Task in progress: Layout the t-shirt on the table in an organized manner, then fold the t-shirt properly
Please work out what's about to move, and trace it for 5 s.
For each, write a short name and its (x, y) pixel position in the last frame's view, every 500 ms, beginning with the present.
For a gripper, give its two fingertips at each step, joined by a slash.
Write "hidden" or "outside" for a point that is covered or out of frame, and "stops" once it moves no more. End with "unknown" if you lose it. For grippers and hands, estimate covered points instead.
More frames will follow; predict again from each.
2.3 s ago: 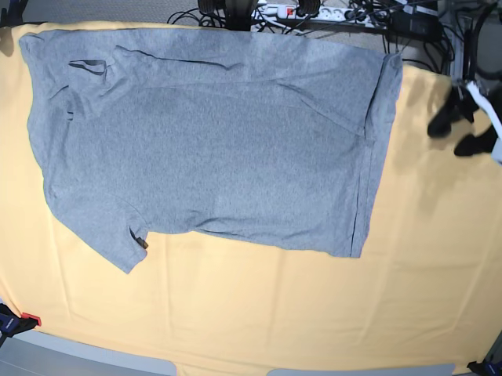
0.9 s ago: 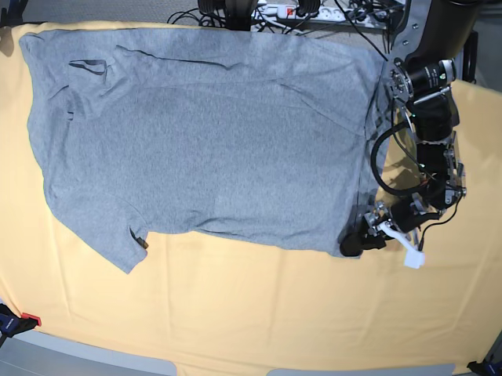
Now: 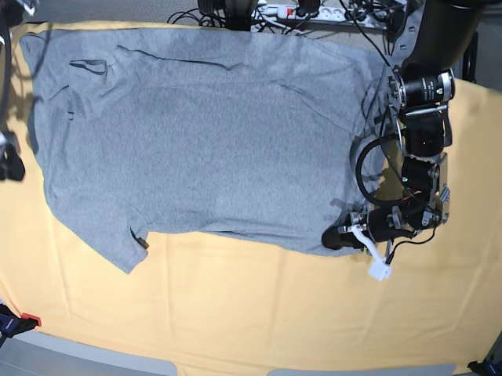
grey t-shirt: (206, 139) (207, 140) (212, 142) (216, 147) (218, 155) (220, 165) (222, 175) (217, 172) (216, 167) (215, 167) (214, 162)
robot's left gripper: (329, 241)/(328, 241) (335, 238)/(335, 238) (350, 243)/(349, 243) (350, 244)/(349, 244) (348, 248)/(347, 248) (356, 278)/(356, 278) (331, 266)/(330, 266) (326, 243)/(325, 243) (344, 251)/(344, 251) (357, 261)/(356, 261) (360, 241)/(359, 241)
robot's right gripper: (23, 182)/(7, 184) (50, 216)/(32, 213) (64, 217)/(50, 211) (75, 216)/(60, 212) (71, 219)/(70, 218) (60, 253)/(58, 252) (78, 230)/(76, 230) (75, 212)/(73, 212) (61, 214)/(59, 215) (55, 211)/(53, 211) (56, 209)/(54, 210)

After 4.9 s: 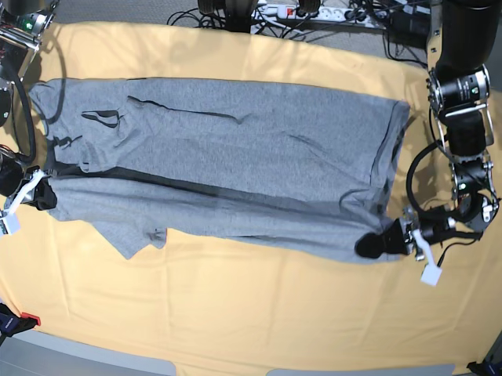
grey t-shirt: (215, 164) (213, 155) (211, 147) (210, 145) (210, 144) (210, 144) (210, 144) (210, 144) (214, 142) (217, 141) (218, 140)
robot's left gripper: (361, 251)/(360, 251) (346, 217)/(345, 216) (367, 192)/(367, 192) (371, 183)/(357, 174) (369, 175)/(355, 167) (369, 175)/(355, 167) (369, 174)/(355, 166) (369, 175)/(355, 166) (369, 175)/(355, 166) (369, 175)/(355, 166) (417, 200)/(405, 197)
robot's right gripper: (56, 209)/(55, 210) (57, 202)/(55, 203) (56, 200)/(54, 201) (52, 194)/(31, 200) (85, 228)/(65, 233) (110, 227)/(85, 231) (133, 228)/(113, 230) (136, 222)/(135, 223) (144, 189)/(142, 190) (133, 130)/(132, 132) (106, 118)/(105, 120)

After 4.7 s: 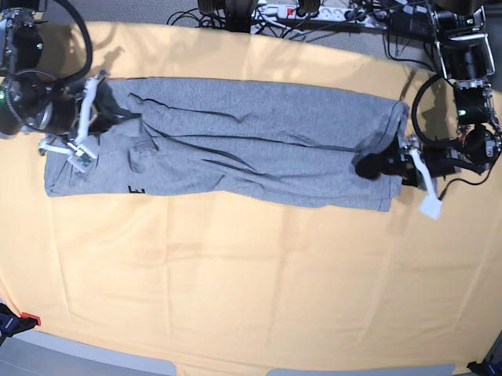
robot's left gripper: (375, 180)/(362, 173) (443, 204)/(430, 202) (470, 209)/(457, 207) (468, 209)/(455, 206) (466, 208)/(453, 206) (466, 208)/(453, 206) (466, 208)/(453, 206) (476, 213)/(466, 211) (477, 173)/(466, 173) (457, 171)/(446, 169) (425, 165)/(414, 162)
robot's right gripper: (114, 124)/(112, 126) (113, 109)/(96, 130) (62, 146)/(57, 150) (93, 169)/(92, 170) (113, 192)/(112, 192) (98, 175)/(97, 175) (64, 164)/(63, 164) (51, 195)/(50, 196) (75, 168)/(74, 169) (85, 141)/(85, 141) (100, 138)/(100, 138)

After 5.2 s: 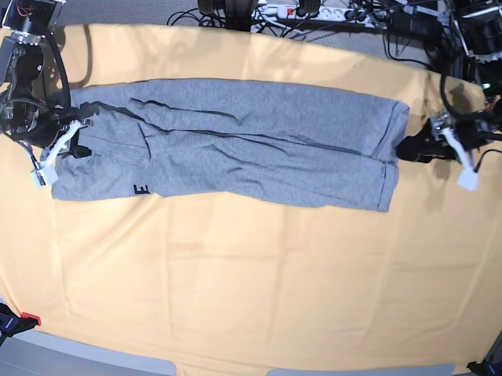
grey t-shirt: (222, 142) (222, 142) (221, 142) (221, 142) (220, 142) (220, 141) (223, 140) (227, 140) (218, 139) (190, 136) (177, 137)
robot's left gripper: (414, 158)/(400, 154) (378, 164)/(365, 162) (389, 169)/(375, 166) (399, 172)/(382, 170) (362, 157)/(347, 153) (355, 155)/(353, 154) (388, 157)/(387, 157) (380, 170)/(378, 170) (352, 184)/(351, 182) (269, 151)/(268, 149) (233, 170)/(231, 168)
robot's right gripper: (98, 137)/(97, 138) (95, 135)/(94, 135) (95, 135)/(94, 135) (95, 135)/(94, 135) (94, 135)/(94, 135) (95, 136)/(94, 136) (100, 138)/(99, 139) (106, 154)/(105, 154) stops

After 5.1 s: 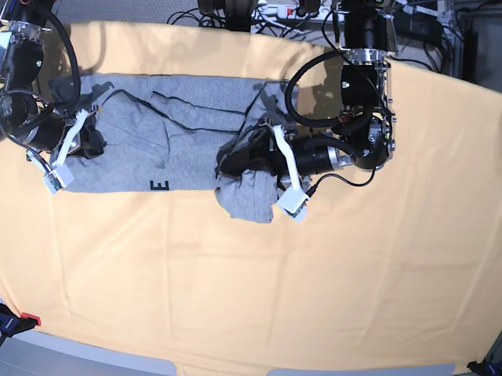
robot's left gripper: (230, 172)/(228, 170) (230, 180)/(212, 153) (224, 171)/(224, 170) (241, 193)/(241, 193) (302, 174)/(302, 174) (239, 133)/(239, 133) (235, 146)/(235, 146) (257, 163)/(256, 163) (206, 156)/(206, 156) (170, 168)/(170, 168) (203, 172)/(203, 172)
robot's right gripper: (106, 152)/(105, 153) (106, 152)/(105, 153) (106, 152)/(105, 153) (106, 152)/(105, 153) (106, 152)/(105, 153) (106, 152)/(105, 153) (106, 155)/(105, 155) (106, 154)/(105, 155) (106, 154)/(105, 154) (106, 152)/(105, 152) (109, 170)/(108, 171)

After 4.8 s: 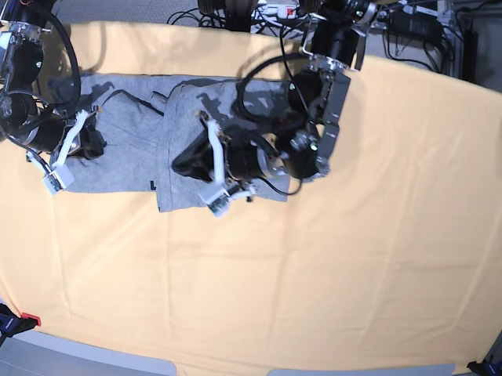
grey t-shirt: (179, 139) (179, 139) (181, 139) (183, 139) (185, 139) (181, 141) (141, 150) (170, 151) (213, 150) (227, 143) (231, 143)
robot's left gripper: (181, 169)/(180, 168) (252, 183)/(252, 183) (316, 188)/(316, 188) (327, 189)/(327, 189) (327, 189)/(327, 189) (327, 189)/(327, 189) (327, 189)/(327, 189) (327, 189)/(327, 189) (327, 189)/(327, 189) (325, 183)/(325, 183) (304, 172)/(304, 172)
robot's right gripper: (106, 154)/(105, 155) (43, 191)/(42, 191) (49, 141)/(32, 138) (80, 129)/(69, 127) (118, 128)/(107, 129) (107, 141)/(104, 142) (45, 158)/(41, 161) (157, 153)/(152, 158) (254, 127)/(247, 152) (236, 146)/(227, 176) (203, 191)/(202, 192)

